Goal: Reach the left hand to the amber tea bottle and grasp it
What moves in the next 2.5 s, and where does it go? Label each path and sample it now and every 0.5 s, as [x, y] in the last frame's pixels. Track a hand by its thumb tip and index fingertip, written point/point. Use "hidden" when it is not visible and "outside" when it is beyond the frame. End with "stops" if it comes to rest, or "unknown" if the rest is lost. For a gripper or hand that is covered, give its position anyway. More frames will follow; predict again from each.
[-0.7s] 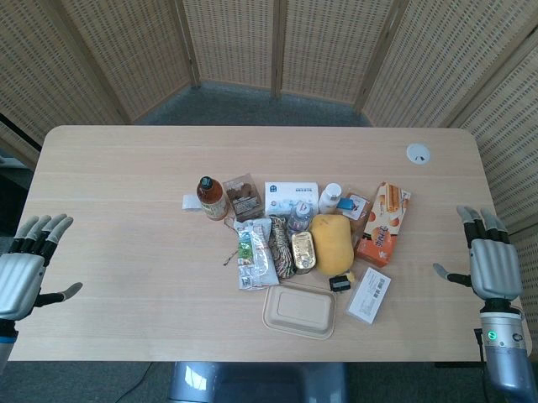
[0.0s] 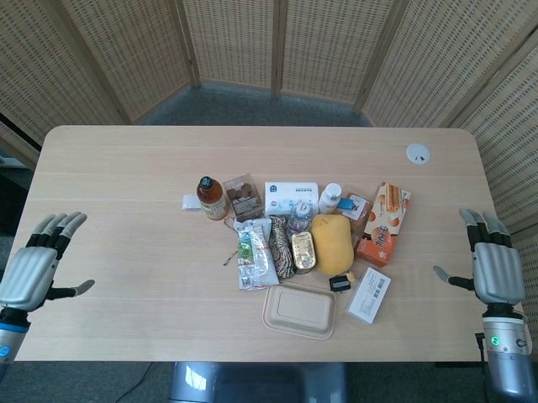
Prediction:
amber tea bottle: [212, 199] [212, 199] [212, 199] [212, 199] [212, 199] [207, 186]
left hand: [93, 282]/[86, 216] [140, 254]/[133, 194] [184, 236]/[175, 182] [208, 223]/[198, 176] [214, 215]/[207, 178] [209, 198]/[200, 167]
right hand: [434, 267]/[461, 210] [446, 271]/[478, 214] [466, 275]/[504, 220] [483, 279]/[526, 225] [493, 281]/[536, 227] [485, 280]/[528, 225]

